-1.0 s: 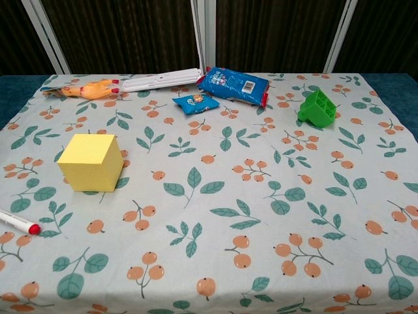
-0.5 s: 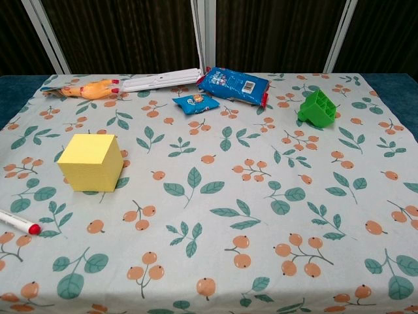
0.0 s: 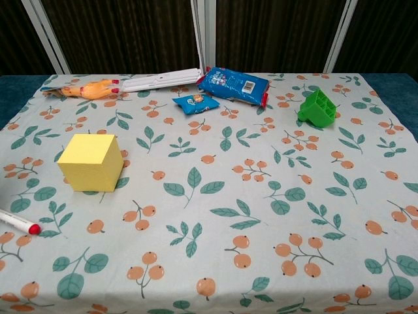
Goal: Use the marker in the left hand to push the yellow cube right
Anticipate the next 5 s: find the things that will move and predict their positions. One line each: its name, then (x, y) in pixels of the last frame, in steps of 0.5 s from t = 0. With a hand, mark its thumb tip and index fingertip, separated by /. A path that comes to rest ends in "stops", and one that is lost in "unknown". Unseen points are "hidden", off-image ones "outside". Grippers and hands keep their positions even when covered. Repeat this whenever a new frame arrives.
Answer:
white marker with red cap: (4, 216) (4, 216) (4, 216) (4, 216) (3, 217) (8, 212) (2, 186) (18, 165) (50, 163) (87, 159) (109, 155)
yellow cube: (91, 163) (91, 163) (91, 163) (91, 163) (91, 163) (91, 163) (91, 163) (91, 163) (111, 161) (143, 158) (171, 157)
five-fingered robot hand: outside (0, 219)/(14, 201) (0, 221)/(12, 206) (0, 221)/(9, 207) (0, 221)/(5, 209) (0, 218)/(3, 204) (0, 194)/(1, 179) (6, 172)/(11, 160) (41, 170)/(46, 158) (80, 165)/(84, 154) (100, 161)/(105, 150)

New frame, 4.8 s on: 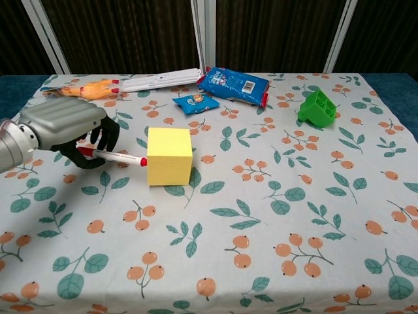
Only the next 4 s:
white marker with red cap: (112, 156) (104, 154) (124, 154) (146, 153) (180, 151) (195, 147) (137, 145) (111, 162) (109, 167)
yellow cube: (169, 157) (174, 157) (185, 156) (202, 155) (238, 157) (262, 161) (268, 164) stops
five-fingered robot hand: (104, 162)/(108, 151) (95, 159)/(99, 148) (112, 160)/(117, 149) (133, 159)/(137, 148) (169, 156)/(172, 145) (186, 152)/(190, 141) (127, 152)/(130, 140) (91, 156)/(110, 131) outside

